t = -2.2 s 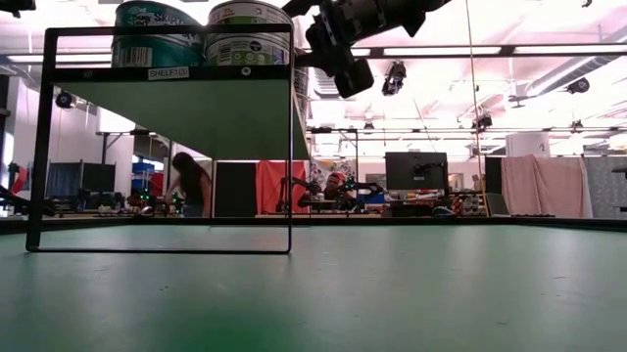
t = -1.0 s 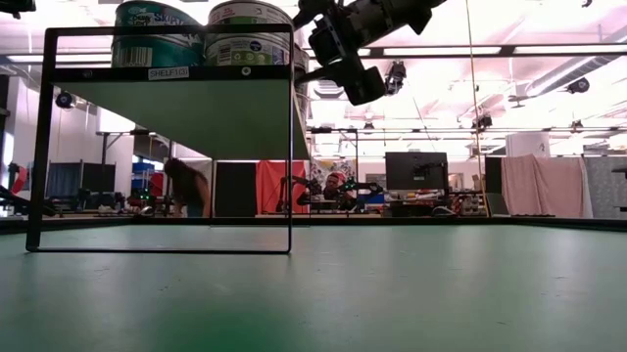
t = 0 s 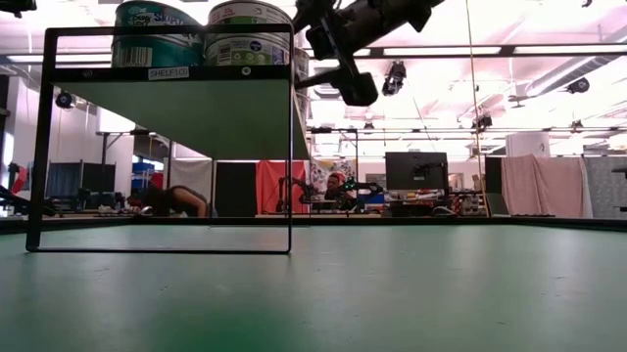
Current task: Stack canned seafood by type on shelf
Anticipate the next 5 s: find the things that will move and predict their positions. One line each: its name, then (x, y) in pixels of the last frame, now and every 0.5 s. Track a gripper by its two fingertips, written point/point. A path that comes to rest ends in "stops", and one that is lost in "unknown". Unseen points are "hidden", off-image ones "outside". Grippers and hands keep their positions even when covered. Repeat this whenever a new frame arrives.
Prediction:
robot's left gripper: outside outside outside outside outside outside outside (210, 6)/(210, 6) (223, 26)/(223, 26) (220, 45)/(220, 45) (213, 55)/(213, 55)
robot's right gripper: (275, 48)/(293, 84) (275, 49)/(292, 85) (306, 53)/(324, 86) (308, 41)/(314, 54) (311, 44)/(311, 45) (311, 46)/(312, 47) (323, 31)/(323, 31) (335, 19)/(336, 19) (334, 23)/(335, 23) stops

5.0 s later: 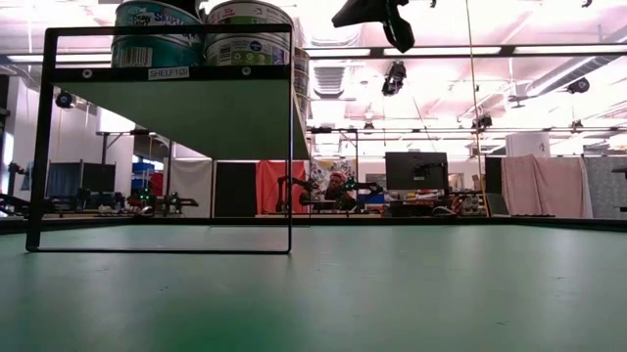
robot's left gripper: (213, 55)/(213, 55) (220, 73)/(220, 73) (227, 74)/(227, 74) (225, 70)/(225, 70) (217, 11)/(217, 11) outside outside outside outside outside outside
robot's right gripper: (335, 24)/(335, 25) (335, 25)/(335, 25) (335, 25)/(335, 25) (335, 25)/(335, 25) (335, 24)/(335, 25) outside outside outside outside (483, 13)/(482, 14) (478, 27)/(477, 28)

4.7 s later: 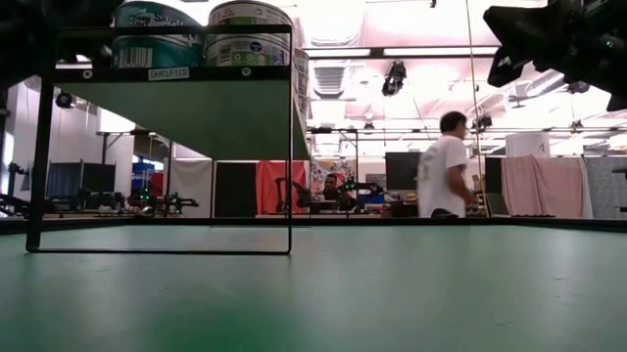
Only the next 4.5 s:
robot's left gripper: outside outside stops
robot's right gripper: (480, 20)/(480, 20) (478, 28)/(477, 28) (479, 31)/(479, 32) (503, 49)/(502, 49) (504, 86)/(503, 87) stops

